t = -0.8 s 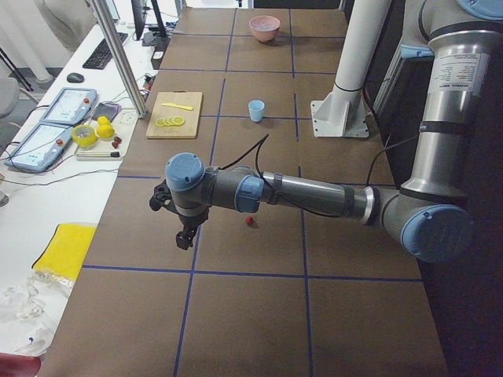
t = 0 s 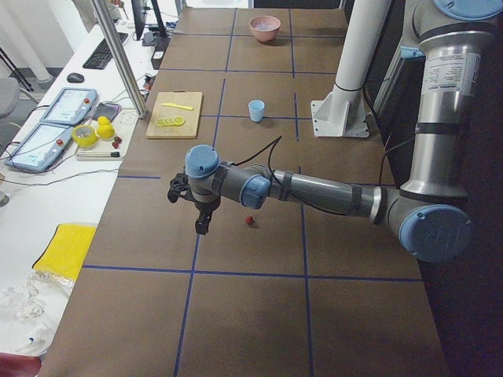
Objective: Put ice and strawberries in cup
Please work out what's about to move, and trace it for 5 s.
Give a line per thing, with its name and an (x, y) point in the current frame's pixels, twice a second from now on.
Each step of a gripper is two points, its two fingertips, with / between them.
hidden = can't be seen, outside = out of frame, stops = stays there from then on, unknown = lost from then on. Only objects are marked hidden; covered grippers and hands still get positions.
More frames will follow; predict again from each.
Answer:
robot's left gripper: (204, 232)/(213, 208) (223, 226)/(229, 205) (241, 227)/(245, 207) (245, 229)/(249, 210) (247, 231)/(251, 212) (249, 228)/(252, 213) (250, 221)/(252, 215) (249, 202)/(250, 195) (241, 171)/(243, 165) (244, 135)/(244, 130) (251, 112)/(251, 108)

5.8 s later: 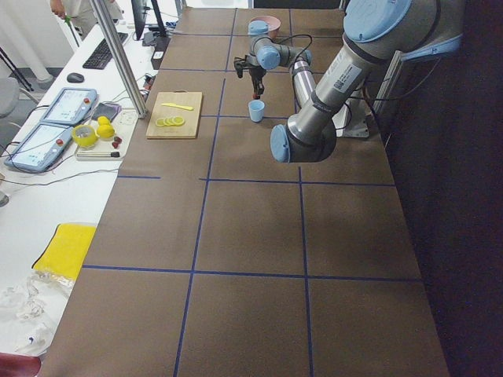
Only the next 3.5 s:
robot's left gripper: (257, 100)/(256, 96) (259, 101)/(255, 91) (252, 114)/(252, 102) (228, 144)/(235, 130) (200, 196)/(213, 177) (204, 252)/(215, 225) (214, 267)/(222, 239) (219, 270)/(226, 241)

